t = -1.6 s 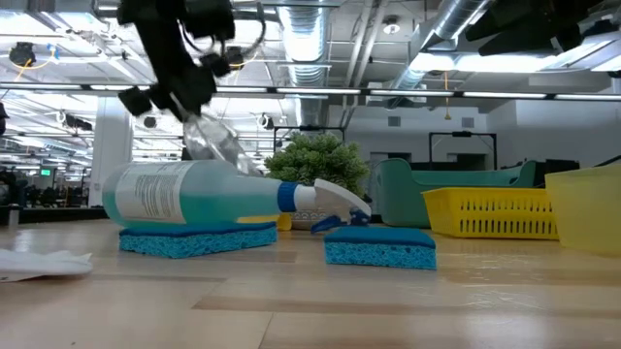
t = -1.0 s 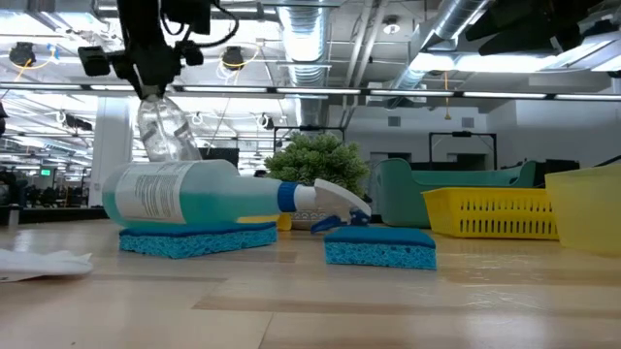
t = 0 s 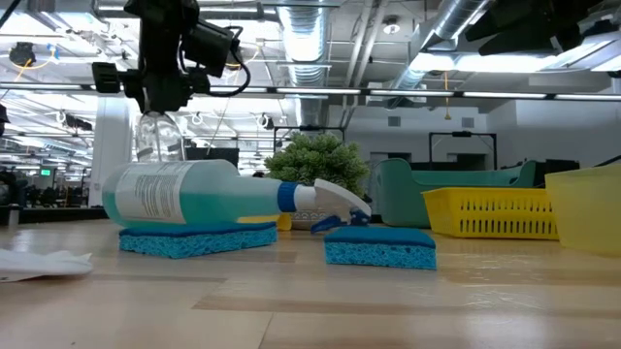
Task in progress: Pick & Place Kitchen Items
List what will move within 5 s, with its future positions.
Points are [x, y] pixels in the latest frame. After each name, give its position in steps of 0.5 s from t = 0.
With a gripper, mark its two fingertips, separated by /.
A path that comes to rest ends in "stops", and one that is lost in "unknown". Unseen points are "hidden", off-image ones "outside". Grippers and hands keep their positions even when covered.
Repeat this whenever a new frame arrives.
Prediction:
clear plastic bottle: [161, 160] [165, 162] [170, 163] [173, 165] [173, 165] [179, 166] stops
robot's left gripper: [158, 111]/[144, 111] [161, 112]/[144, 113] [169, 112]/[142, 114] [176, 111]/[148, 115] [177, 113]/[150, 118] [178, 104]/[150, 111] [195, 86]/[187, 100] [168, 68]/[187, 66] [170, 100]/[191, 101] [167, 103]/[191, 102] [161, 113]/[189, 112]

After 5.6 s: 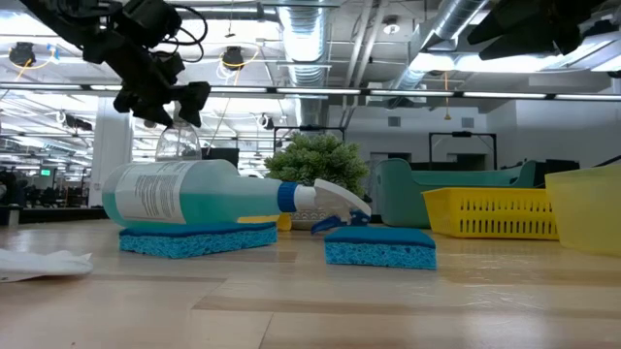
clear plastic bottle: [179, 166] [180, 166] [188, 150] [197, 130] [208, 103] [227, 60] [292, 29] [415, 14] [543, 12] hidden hidden
robot's left gripper: [173, 126]/[197, 126] [183, 124]/[197, 124] [189, 118]/[199, 118] [200, 83]/[208, 79] [210, 55]/[214, 49] outside outside outside outside outside outside
robot's right gripper: [471, 41]/[480, 57] [471, 41]/[481, 57] [471, 42]/[481, 57] [470, 40]/[480, 54] [460, 43]/[476, 55] [459, 50]/[476, 60] [461, 54]/[478, 63] [470, 59]/[488, 66] [482, 62]/[499, 68] [487, 65]/[505, 70] [490, 60]/[506, 66]

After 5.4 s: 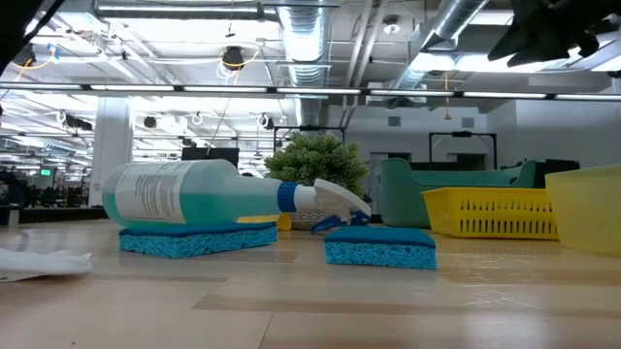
robot's left gripper: outside outside outside outside outside outside outside outside [345, 23]/[352, 8] outside outside
robot's right gripper: [489, 59]/[506, 66] [489, 59]/[506, 66] [489, 58]/[505, 66] [489, 58]/[505, 65] [488, 58]/[505, 65] [488, 58]/[505, 65] [489, 61]/[505, 68] [489, 65]/[505, 73] [490, 72]/[505, 81] [486, 79]/[499, 90] [485, 58]/[496, 70]

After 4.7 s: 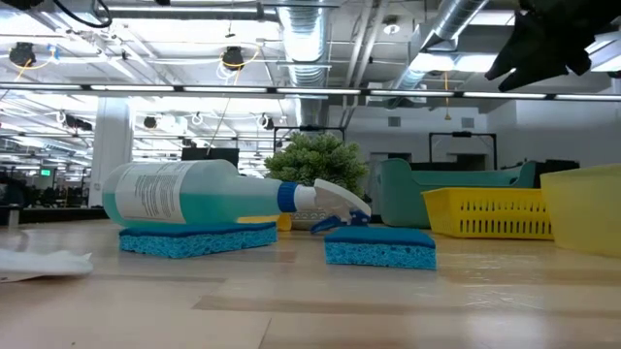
robot's left gripper: outside outside outside outside outside [263, 7]/[269, 9] [309, 49]/[311, 58] [299, 101]/[289, 104] [296, 92]/[281, 96] [320, 140]/[306, 158] [313, 168]/[299, 190]
robot's right gripper: [487, 78]/[499, 89] [483, 52]/[496, 62] [476, 27]/[487, 37] [472, 19]/[483, 28] stops

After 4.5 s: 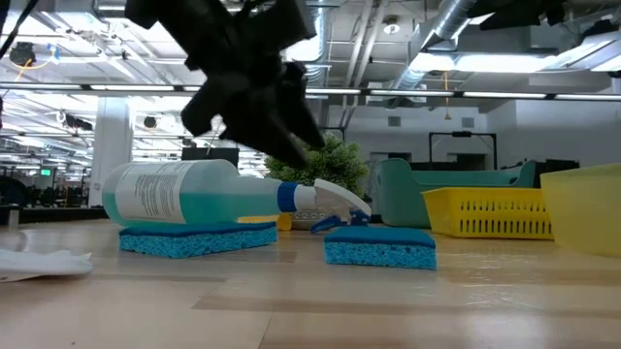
spray bottle with blue liquid: [219, 196] [219, 196] [219, 196] [217, 196] [206, 195] [207, 171] [206, 135] [215, 118] [232, 112] [249, 106] [290, 124]
robot's left gripper: [321, 144]/[306, 162] [313, 168]/[298, 191] [307, 182]/[293, 205] [306, 197]/[293, 218] [299, 203]/[291, 215] [298, 163]/[290, 171] [282, 78]/[276, 78] [249, 2]/outside outside outside [302, 4]/outside

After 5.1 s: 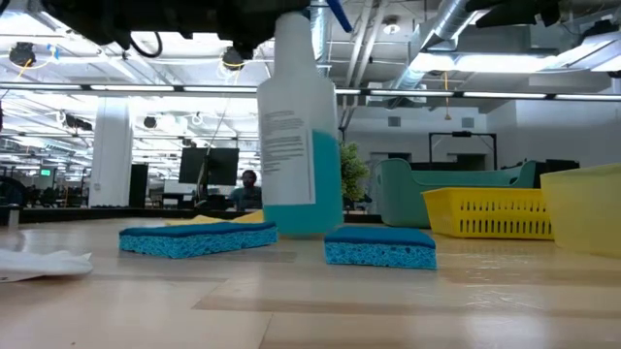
robot's left gripper: [309, 10]/outside [314, 17]/outside [306, 13]/outside [246, 17]/outside [234, 45]/[233, 34] [232, 26]/[240, 23] [231, 32]/[242, 32] stops
robot's right gripper: [468, 9]/[477, 24] [468, 8]/[477, 23] [467, 6]/[475, 22] outside/[472, 19] outside outside [346, 9]/[358, 33] [320, 8]/[336, 36] [311, 16]/[326, 43] [303, 15]/[315, 44] [300, 14]/[310, 43]

